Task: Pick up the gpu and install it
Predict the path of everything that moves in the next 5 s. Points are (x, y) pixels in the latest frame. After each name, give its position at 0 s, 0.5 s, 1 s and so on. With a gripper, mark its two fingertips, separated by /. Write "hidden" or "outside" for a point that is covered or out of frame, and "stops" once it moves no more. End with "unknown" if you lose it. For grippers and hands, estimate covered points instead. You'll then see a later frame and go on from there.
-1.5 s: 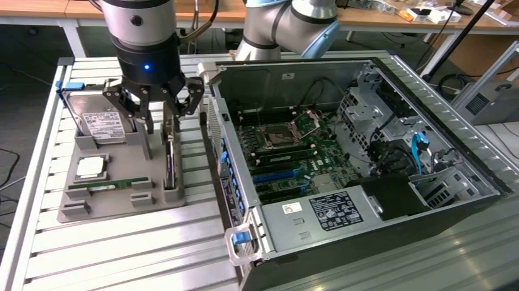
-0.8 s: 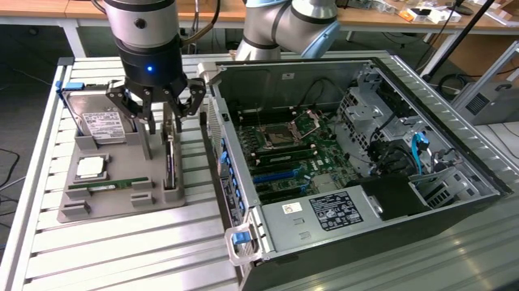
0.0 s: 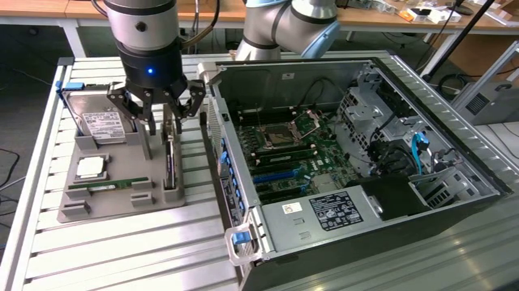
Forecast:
gripper: (191, 128)/(169, 129) (191, 128)/(169, 130) (191, 129)/(170, 131) (191, 130)/(170, 132) (191, 131)/(170, 133) (191, 132)/(170, 134) (192, 133)/(170, 135) (192, 134)/(170, 136) (192, 135)/(171, 137) (194, 137)/(173, 138) (194, 139)/(173, 141)

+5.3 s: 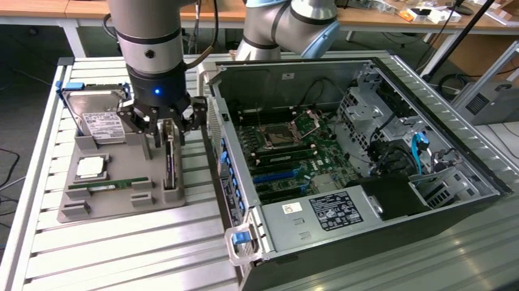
gripper: (194, 140)/(174, 142) (194, 141)/(174, 143) (194, 143)/(174, 145) (195, 144)/(174, 146) (195, 146)/(175, 148) (195, 148)/(175, 150) (195, 149)/(175, 151) (195, 149)/(175, 151) (191, 150)/(180, 151) (190, 150)/(181, 151) (189, 141)/(179, 142)

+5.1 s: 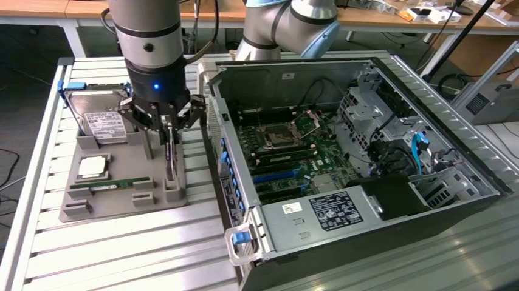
graphics card: (170, 145) (169, 142) (168, 139) (168, 137) (168, 135) (167, 134) (167, 132) (167, 130) (167, 127) (166, 125) (166, 122)
gripper: (188, 138)/(179, 139) (188, 135)/(179, 136) (188, 133)/(178, 134) (187, 131)/(178, 132) (187, 129)/(178, 130) (187, 127)/(177, 128) (187, 125)/(177, 125) (187, 123)/(177, 123) (186, 121)/(176, 121) (186, 118)/(176, 119) (186, 115)/(175, 116)

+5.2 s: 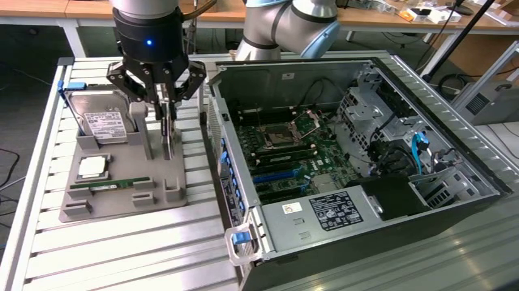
graphics card: (165, 120) (165, 117) (165, 114) (165, 111) (164, 108) (164, 106) (164, 103) (163, 100) (163, 97) (162, 93) (162, 90)
gripper: (185, 114)/(175, 115) (185, 111)/(175, 112) (185, 108)/(174, 108) (184, 105)/(174, 106) (184, 102)/(174, 103) (184, 100)/(173, 100) (184, 97)/(173, 98) (183, 94)/(172, 95) (183, 91)/(172, 92) (182, 88)/(171, 88) (182, 84)/(171, 85)

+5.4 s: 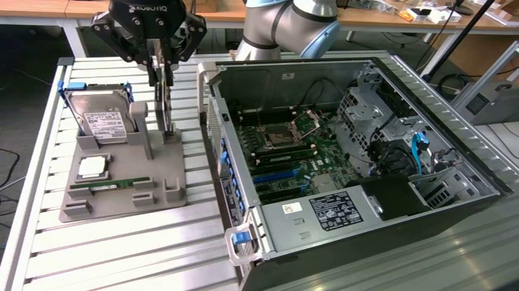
graphics card: (161, 87) (161, 84) (160, 81) (160, 79) (160, 78) (162, 78) (165, 79) (170, 80) (175, 81) (180, 82) (184, 82)
gripper: (182, 81)/(170, 82) (181, 78)/(170, 78) (181, 75)/(169, 76) (181, 73)/(169, 73) (181, 73)/(169, 73) (181, 73)/(169, 73) (185, 74)/(173, 74) (190, 74)/(178, 75) (193, 75)/(181, 76) (198, 76)/(187, 76) (203, 76)/(191, 77)

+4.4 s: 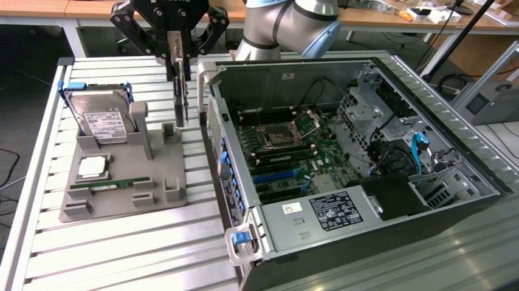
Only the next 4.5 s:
graphics card: (179, 82) (183, 82) (189, 83) (195, 83) (199, 84) (203, 85) (207, 85) (212, 86) (217, 87) (222, 88)
gripper: (198, 76)/(186, 76) (202, 76)/(190, 76) (207, 76)/(196, 77) (211, 77)/(199, 77) (215, 77)/(203, 78) (218, 78)/(207, 78) (222, 78)/(210, 79) (226, 79)/(215, 79) (230, 79)/(219, 80) (234, 80)/(223, 80)

